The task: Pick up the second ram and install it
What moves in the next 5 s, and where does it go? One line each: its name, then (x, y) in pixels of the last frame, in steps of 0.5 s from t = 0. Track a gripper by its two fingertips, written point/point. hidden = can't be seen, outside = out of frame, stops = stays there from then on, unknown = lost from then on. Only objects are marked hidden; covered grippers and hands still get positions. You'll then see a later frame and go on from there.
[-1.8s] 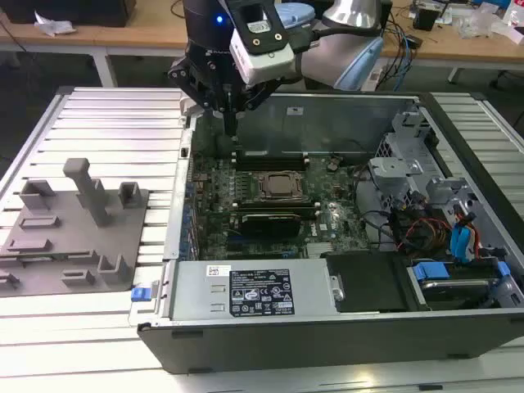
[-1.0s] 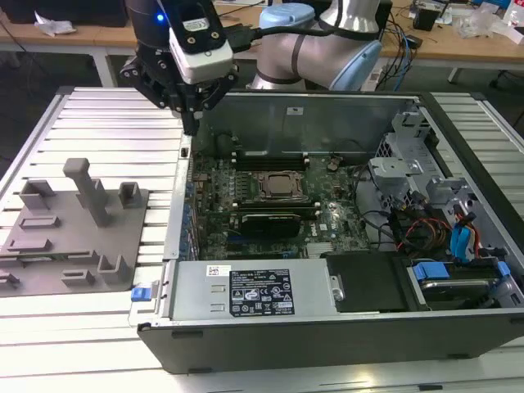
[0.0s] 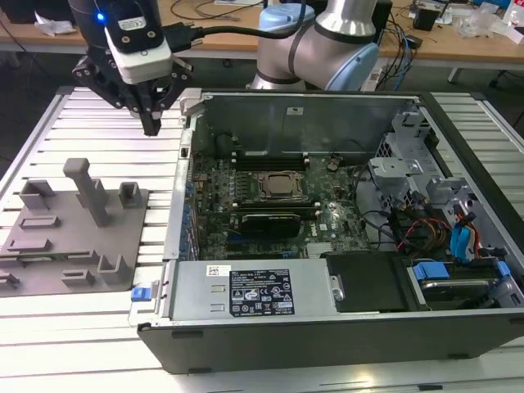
gripper: (146, 143)/(146, 143) (141, 143)/(140, 143) (134, 143)/(133, 143) (125, 143)/(124, 143) (121, 143)/(121, 143) (111, 143)/(111, 143) (105, 143)/(104, 143) (96, 143)/(95, 143) (87, 144)/(87, 144) (67, 144)/(67, 144) (54, 144)/(54, 144)

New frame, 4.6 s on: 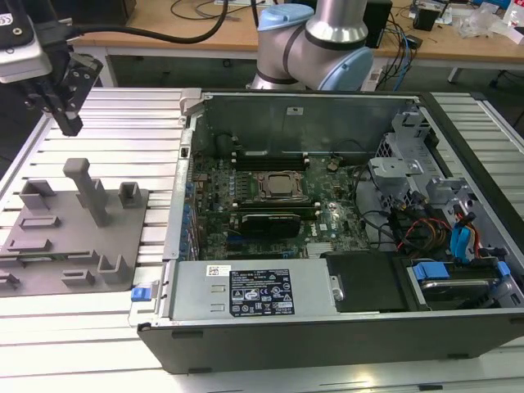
gripper: (65, 144)/(65, 144) (53, 144)/(52, 144) (40, 144)/(40, 144) (26, 144)/(26, 144) (13, 145)/(13, 145) (8, 146)/(8, 146) (5, 150)/(5, 150) (2, 156)/(1, 156) outside outside outside

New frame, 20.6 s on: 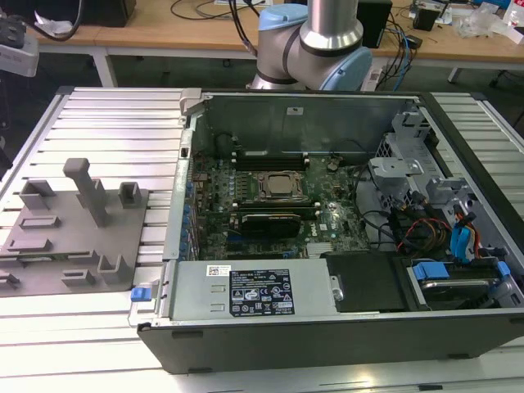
gripper: outside outside outside (1, 187)/outside (5, 193)/outside (8, 196)/outside (10, 199)/(1, 211) (12, 201)/(3, 213) (14, 204)/(5, 217) (14, 211)/(5, 223) (16, 213)/(7, 226)

